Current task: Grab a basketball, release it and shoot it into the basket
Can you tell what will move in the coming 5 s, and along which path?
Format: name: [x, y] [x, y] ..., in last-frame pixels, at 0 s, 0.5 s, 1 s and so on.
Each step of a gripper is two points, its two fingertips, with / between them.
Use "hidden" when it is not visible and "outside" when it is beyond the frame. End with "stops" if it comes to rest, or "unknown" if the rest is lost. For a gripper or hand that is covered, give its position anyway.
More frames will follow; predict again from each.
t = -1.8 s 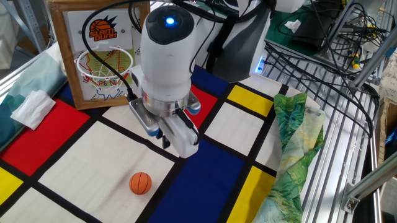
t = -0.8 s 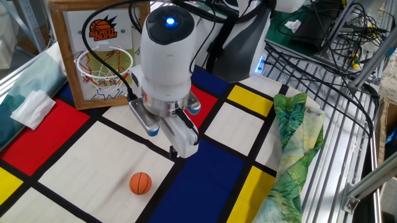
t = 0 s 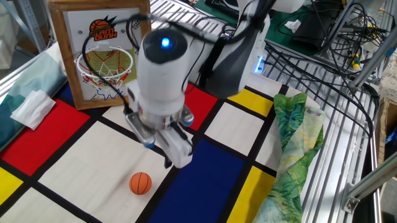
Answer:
gripper: [149, 141]/[167, 165] [143, 151]/[161, 174] [138, 156]/[156, 179] [133, 162]/[151, 184] [132, 164]/[150, 187] [131, 165]/[149, 188] stops

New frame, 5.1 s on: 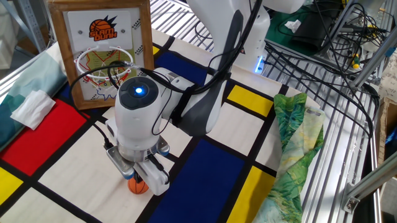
gripper: [131, 168]/[148, 190] [138, 179]/[138, 179] [138, 179]/[138, 179] [138, 179]/[138, 179] [138, 179]/[138, 179] [132, 167]/[149, 190] [133, 166]/[149, 190] [133, 170]/[149, 192] [131, 171]/[147, 193] stops

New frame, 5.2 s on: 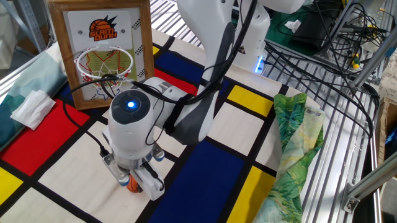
small orange basketball: [136, 182] [136, 181] [135, 173] [134, 159] [133, 139] [133, 125] [133, 120] [134, 120] [133, 118] [130, 105] [122, 77]
gripper: [128, 171]/[145, 193] [131, 175]/[140, 187] [130, 165]/[140, 177] [129, 151]/[140, 163] [129, 132]/[139, 144] [128, 115]/[138, 127] [129, 113]/[139, 125] [130, 113]/[139, 126] [130, 113]/[137, 126] [126, 101]/[134, 115] [118, 73]/[127, 86]

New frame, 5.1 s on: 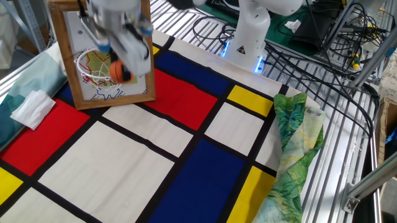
small orange basketball: [120, 71] [118, 66] [115, 61] [114, 59] [113, 57] [108, 52] [103, 48] [105, 49] [114, 110] [128, 201] hidden
gripper: [117, 67]/[126, 79] [110, 55]/[121, 66] [110, 55]/[120, 66] [110, 54]/[120, 66] [109, 52]/[117, 64] [100, 44]/[109, 55] [99, 44]/[108, 55] [100, 45]/[110, 55] [100, 45]/[110, 55] [96, 40]/[114, 60] [96, 34]/[115, 56]

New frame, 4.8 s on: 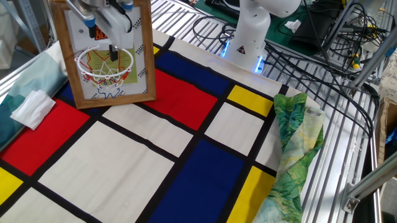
gripper: [96, 38]/[114, 59] [94, 34]/[114, 56] [96, 34]/[115, 56] [103, 37]/[121, 60] [103, 37]/[121, 60] [103, 37]/[121, 60] [122, 54]/[122, 54] [123, 54]/[123, 54] [128, 56]/[128, 56] [145, 62]/[145, 62] [162, 71]/[162, 71]

